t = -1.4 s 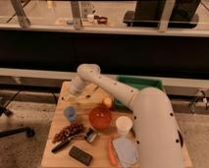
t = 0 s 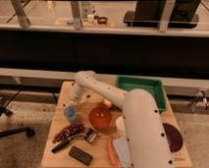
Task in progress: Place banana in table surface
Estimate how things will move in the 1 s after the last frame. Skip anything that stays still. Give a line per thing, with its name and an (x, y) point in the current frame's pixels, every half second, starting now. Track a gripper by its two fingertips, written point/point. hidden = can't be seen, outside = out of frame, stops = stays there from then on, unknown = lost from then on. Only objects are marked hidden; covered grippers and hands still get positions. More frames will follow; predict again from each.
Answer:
pale yellow banana: (75, 103) (75, 103) (74, 107)
robot's right gripper: (67, 109)/(65, 103) (68, 113)/(63, 97) (66, 113)/(60, 96)

